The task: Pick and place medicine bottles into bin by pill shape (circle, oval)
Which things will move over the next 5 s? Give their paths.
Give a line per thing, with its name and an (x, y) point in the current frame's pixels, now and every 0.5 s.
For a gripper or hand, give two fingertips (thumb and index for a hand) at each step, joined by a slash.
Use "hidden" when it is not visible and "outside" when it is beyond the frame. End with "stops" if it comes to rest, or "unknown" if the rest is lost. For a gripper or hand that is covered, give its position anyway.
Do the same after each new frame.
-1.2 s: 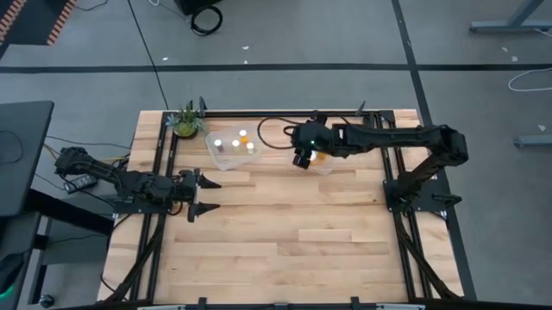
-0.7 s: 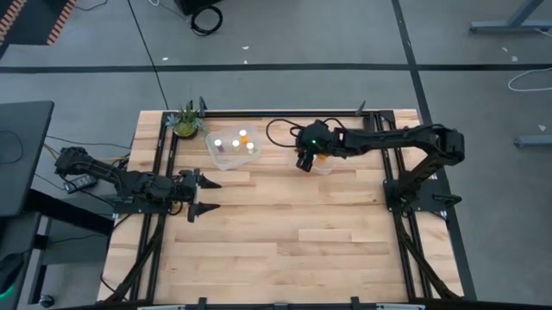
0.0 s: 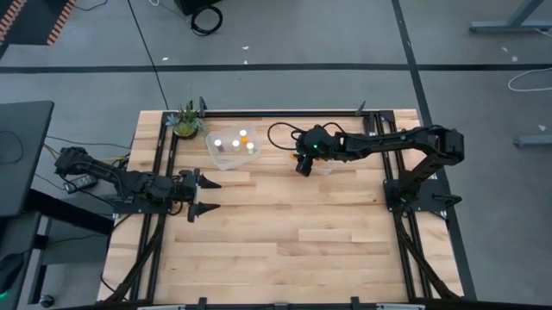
robot's left gripper: (222, 187)/(221, 206) (222, 187)/(221, 206) (222, 187)/(220, 206) (222, 187)/(220, 206) (222, 187)/(220, 206) (222, 187)/(220, 206) (222, 186)/(220, 207) (222, 186)/(220, 207) (221, 181)/(222, 200) (220, 166)/(224, 183) (220, 164)/(225, 182)
robot's right gripper: (294, 156)/(299, 145) (289, 157)/(294, 147) (287, 156)/(292, 146) (287, 157)/(293, 145) (290, 153)/(296, 140) (302, 156)/(306, 141) (323, 171)/(323, 154) (337, 179)/(336, 162) stops

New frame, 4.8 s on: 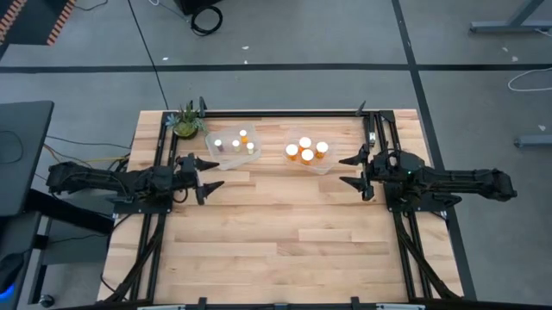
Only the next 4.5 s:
human hand: outside outside outside outside outside outside outside (1, 259)/(15, 256) (0, 273)/(11, 269) (0, 270)/(10, 267)

